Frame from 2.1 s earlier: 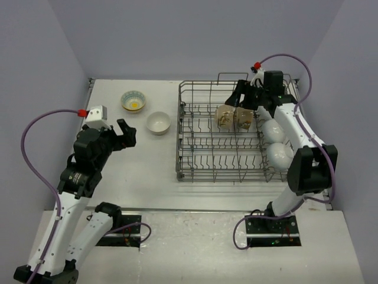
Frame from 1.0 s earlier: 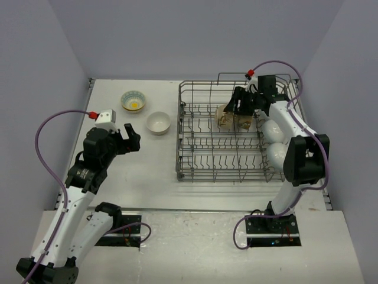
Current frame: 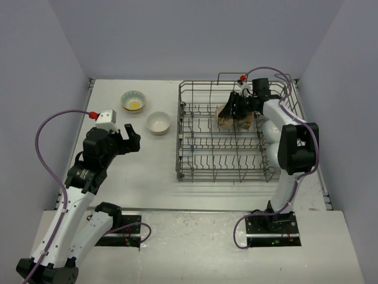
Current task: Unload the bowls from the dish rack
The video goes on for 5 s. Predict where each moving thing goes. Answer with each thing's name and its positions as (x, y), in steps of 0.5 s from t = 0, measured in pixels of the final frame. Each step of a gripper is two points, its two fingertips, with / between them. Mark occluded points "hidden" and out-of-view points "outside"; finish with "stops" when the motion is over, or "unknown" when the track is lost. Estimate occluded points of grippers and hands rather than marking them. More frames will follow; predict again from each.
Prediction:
tan floral bowl: (224, 117) (224, 117) (224, 117) (224, 117) (224, 119) (223, 120) (222, 119) (221, 116) (218, 110) (210, 117) (202, 123)
robot's left gripper: (117, 137)/(139, 136) (118, 138)/(139, 136) (118, 138)/(140, 137) (118, 138)/(140, 137) (118, 138)/(140, 137) (118, 138)/(140, 137) (118, 138)/(140, 137) (118, 138)/(140, 137) (118, 138)/(140, 137) (126, 111)/(148, 110) (187, 98)/(209, 103)
robot's right gripper: (219, 116)/(224, 118) (220, 116)/(222, 117) (219, 116)/(221, 117) (219, 116)/(221, 117) (220, 116)/(222, 117) (220, 115)/(221, 116) (220, 114)/(221, 115) (220, 112)/(221, 113) (222, 100)/(222, 100) (207, 112)/(208, 112) (198, 140)/(198, 139)

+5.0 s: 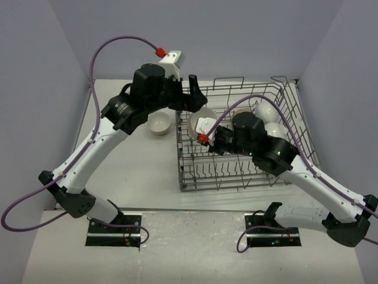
tan floral bowl: (202, 123) (208, 125) (194, 119) (141, 96) (155, 109) (157, 116) (158, 119) stops
robot's left gripper: (185, 95)/(207, 100) (193, 119)/(200, 120) (182, 116)/(183, 116) (134, 98)/(134, 98) (146, 112)/(146, 112) (146, 119)/(147, 119) (148, 121)/(149, 121) (147, 122)/(149, 121) (144, 120)/(149, 118) (144, 123)/(147, 122) (120, 113)/(141, 107)
robot's right gripper: (198, 140)/(198, 138) (201, 142)/(202, 141) (197, 145)/(208, 120) (226, 138)/(249, 120) (233, 146)/(254, 129) (230, 150)/(250, 131) (232, 152)/(252, 133) (234, 153)/(254, 133) (226, 138)/(247, 126) (237, 123)/(257, 121) (245, 111)/(262, 114)

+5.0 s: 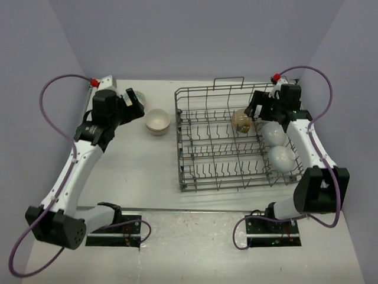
tan floral bowl: (242, 121) (242, 121) (241, 121) (241, 120) (242, 120) (242, 118) (246, 107) (232, 112) (218, 127) stops
robot's left gripper: (122, 114)/(142, 107) (122, 138)/(143, 136) (122, 138)/(143, 137) (122, 138)/(143, 137) (123, 138)/(143, 137) (123, 137)/(143, 136) (122, 137)/(143, 136) (127, 117)/(148, 116) (169, 87)/(192, 91) (195, 116)/(215, 125) (207, 126)/(209, 127)
robot's right gripper: (245, 112)/(263, 114) (240, 116)/(250, 118) (240, 119)/(243, 121) (240, 118)/(241, 119) (241, 115)/(242, 116) (242, 112)/(242, 113) (246, 103)/(246, 103) (225, 102)/(226, 102) (212, 139)/(212, 138) (213, 144)/(214, 143) (209, 144)/(209, 143)

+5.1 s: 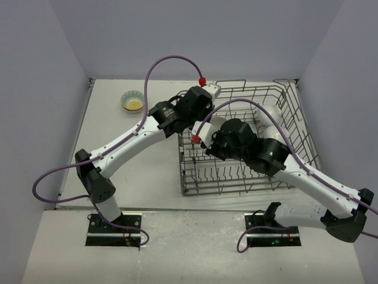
tan floral bowl: (217, 129) (189, 116) (161, 113) (155, 114) (157, 116) stops
robot's left gripper: (208, 127)/(208, 127) (169, 111)/(170, 111) (140, 112)/(141, 112) (145, 115)/(145, 115) (146, 118)/(148, 118) (147, 118)/(151, 117) (135, 116)/(155, 111) (104, 122)/(128, 117) (113, 141)/(135, 137) (115, 139)/(137, 137) (117, 138)/(139, 136)
robot's right gripper: (208, 144)/(208, 143) (205, 140)/(221, 119) (226, 138)/(248, 120) (222, 143)/(243, 125) (221, 144)/(242, 125) (222, 143)/(242, 125) (228, 129)/(251, 122) (249, 111)/(269, 104) (257, 115)/(276, 106) (257, 123)/(274, 112) (258, 119)/(275, 108)

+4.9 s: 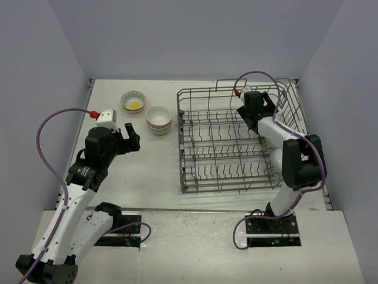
white bowl: (270, 115) (272, 113) (272, 113) (272, 113) (272, 113) (272, 113) (272, 113) (275, 112) (276, 111) stops
robot's left gripper: (117, 139)/(138, 136) (118, 138)/(140, 136) (119, 138)/(141, 137) (120, 138)/(141, 137) (121, 139)/(143, 138) (122, 139)/(143, 138) (123, 139)/(144, 139) stops
robot's right gripper: (257, 119)/(274, 108) (259, 119)/(277, 110) (260, 114)/(279, 106) (260, 116)/(278, 108) (263, 117)/(280, 108) (266, 115)/(283, 106) (268, 112)/(282, 106) (270, 112)/(281, 106) (272, 112)/(282, 106) (280, 106)/(289, 102) (284, 108)/(287, 106)

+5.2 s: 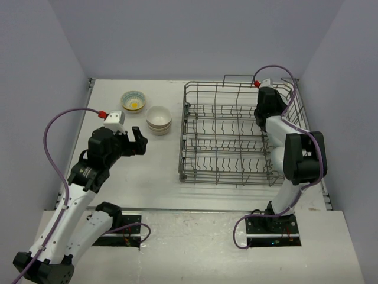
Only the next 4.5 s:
white bowl: (278, 110) (278, 110) (279, 110) (281, 109) (283, 107) (281, 100) (240, 80) (210, 98) (200, 107) (150, 118)
robot's left gripper: (125, 139)/(146, 140) (126, 139)/(147, 140) (125, 139)/(147, 140) (125, 139)/(146, 139) (125, 139)/(146, 139) (123, 138)/(144, 138) (140, 104)/(162, 105) (181, 102)/(204, 106) (186, 103)/(186, 103) (145, 115)/(145, 115)
robot's right gripper: (284, 108)/(287, 106) (286, 106)/(288, 105) (288, 105)/(290, 104) (289, 102)/(290, 102) (291, 99)/(291, 98) (292, 93)/(292, 93) (258, 74)/(259, 74) (221, 95)/(221, 95) (216, 100)/(216, 100) (204, 101)/(228, 97)

